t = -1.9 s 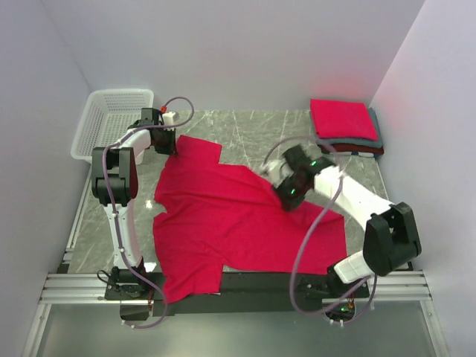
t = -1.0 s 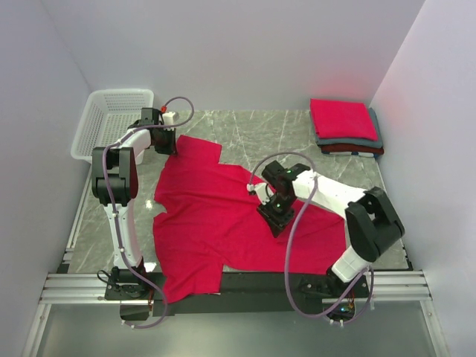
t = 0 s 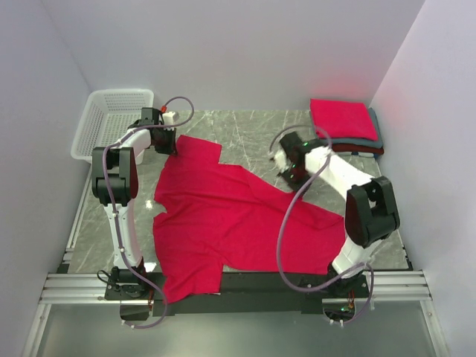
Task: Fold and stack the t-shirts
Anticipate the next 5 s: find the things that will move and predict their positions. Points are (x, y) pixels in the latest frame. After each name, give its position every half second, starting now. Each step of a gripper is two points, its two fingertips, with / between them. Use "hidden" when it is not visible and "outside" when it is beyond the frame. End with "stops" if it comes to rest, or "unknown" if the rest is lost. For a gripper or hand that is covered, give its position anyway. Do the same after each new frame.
red t-shirt: (234, 220) (234, 213) (232, 208) (231, 205) (231, 205) (231, 205) (231, 200) (231, 199) (231, 199) (229, 189) (231, 181)
robot's left gripper: (177, 155)/(177, 155) (173, 152)/(173, 152) (167, 148)/(167, 148) (166, 142)/(166, 142) (166, 158)/(169, 159) (166, 153)/(170, 153) (170, 133)/(172, 133) (167, 123)/(173, 124) (170, 153)/(175, 153) (172, 139)/(177, 139) (167, 134)/(185, 138)
robot's right gripper: (299, 197)/(299, 197) (320, 179)/(320, 179) (318, 157)/(318, 157) (308, 153)/(316, 149) (302, 157)/(302, 157) (302, 167)/(302, 167) (304, 155)/(304, 155) (305, 144)/(306, 144) (303, 167)/(304, 166) (303, 162)/(304, 162) (296, 156)/(306, 152)

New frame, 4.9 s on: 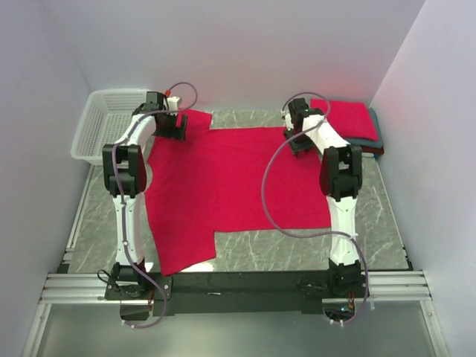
robot's left gripper: (167, 136)/(185, 139) (150, 103)/(173, 112) (156, 190)/(167, 211) (153, 214)/(160, 235) (151, 213)/(159, 234) (151, 227)/(156, 245) (159, 228)/(161, 244) (159, 232)/(161, 241) (158, 236)/(158, 236) (156, 233)/(156, 233) (153, 216)/(153, 216)
robot's right gripper: (297, 156)/(305, 153) (303, 120)/(320, 112) (314, 219)/(318, 208) (325, 230)/(327, 221) (327, 228)/(329, 219) (328, 225)/(328, 225) (328, 226)/(328, 226) (328, 226)/(328, 226) (329, 224)/(329, 224) (333, 224)/(333, 224) (333, 214)/(333, 214)

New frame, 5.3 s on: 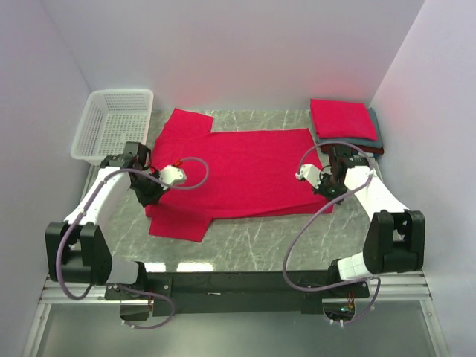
robot's left gripper: (157, 204)/(157, 204) (159, 187)/(159, 187) (161, 183)/(161, 183) (163, 179)/(163, 179) (164, 178)/(164, 178) (158, 171)/(163, 177) (145, 198)/(151, 202) (146, 198)/(152, 202) (148, 206)/(148, 206) (138, 199)/(143, 202) (151, 185)/(157, 189)
robot's right gripper: (332, 202)/(332, 202) (329, 191)/(329, 191) (327, 185)/(327, 185) (327, 186)/(327, 186) (327, 187)/(327, 187) (326, 190)/(334, 178) (324, 197)/(334, 195) (321, 201)/(330, 201) (326, 206)/(326, 206) (328, 204)/(334, 203) (317, 195)/(322, 192)

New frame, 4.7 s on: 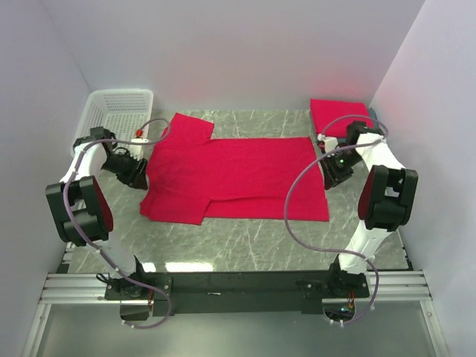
robot's left gripper: (142, 184)/(148, 188) (153, 184)/(158, 188) (152, 184)/(158, 188) (152, 184)/(158, 188) (152, 181)/(158, 186) (157, 181)/(163, 186) (159, 184)/(161, 185) (156, 189)/(156, 189) (154, 188)/(154, 188) (154, 186)/(154, 186) (152, 184)/(152, 184)
robot's right gripper: (325, 189)/(331, 187) (318, 200)/(325, 196) (320, 202)/(324, 199) (320, 202)/(324, 200) (322, 201)/(322, 201) (323, 201)/(323, 201) (323, 200)/(323, 200) (323, 199)/(323, 199) (324, 190)/(324, 190) stops

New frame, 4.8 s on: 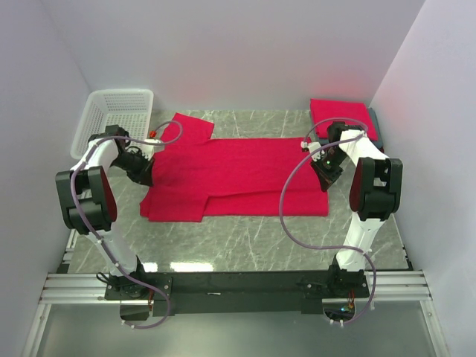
robot's left gripper: (153, 184)/(153, 184) (152, 182)/(152, 182) (152, 181)/(152, 181) (140, 187)/(147, 191) (141, 205)/(147, 208) (144, 211)/(144, 211) (135, 203)/(141, 207) (147, 221)/(152, 226) (148, 220)/(154, 223) (152, 220)/(155, 222) (153, 221)/(154, 222)
robot's right gripper: (324, 191)/(324, 191) (323, 189)/(323, 189) (322, 186)/(322, 186) (320, 193)/(329, 190) (316, 208)/(325, 208) (323, 210)/(323, 210) (303, 191)/(308, 190) (227, 209)/(233, 208) (202, 217)/(211, 218) (200, 219)/(208, 220) (195, 221)/(202, 222)

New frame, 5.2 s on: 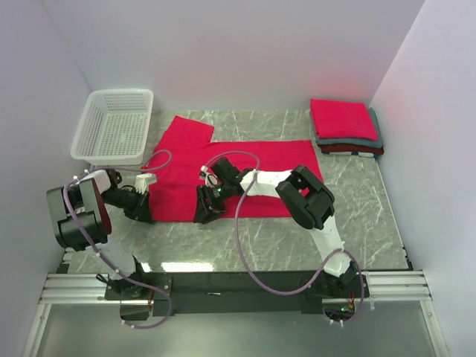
red t-shirt: (231, 176) (231, 176) (231, 175) (231, 175) (231, 175) (231, 175) (231, 175) (231, 176) (232, 176) (233, 178) (232, 185)
robot's left gripper: (153, 221)/(154, 222) (153, 221)/(153, 221) (150, 202)/(150, 202) (158, 181)/(158, 181) (161, 170)/(161, 170) (162, 178)/(162, 178) (160, 193)/(160, 193) (150, 192)/(155, 193) (170, 186)/(171, 186) (172, 194)/(172, 194) (164, 211)/(165, 211)
robot's right gripper: (194, 222)/(202, 223) (198, 223)/(198, 223) (195, 211)/(195, 211) (200, 183)/(200, 183) (201, 185)/(201, 185) (205, 191)/(205, 191) (208, 195)/(208, 195) (215, 192)/(219, 193) (276, 188)/(277, 188) (287, 197)/(288, 197) (287, 212)/(290, 210)

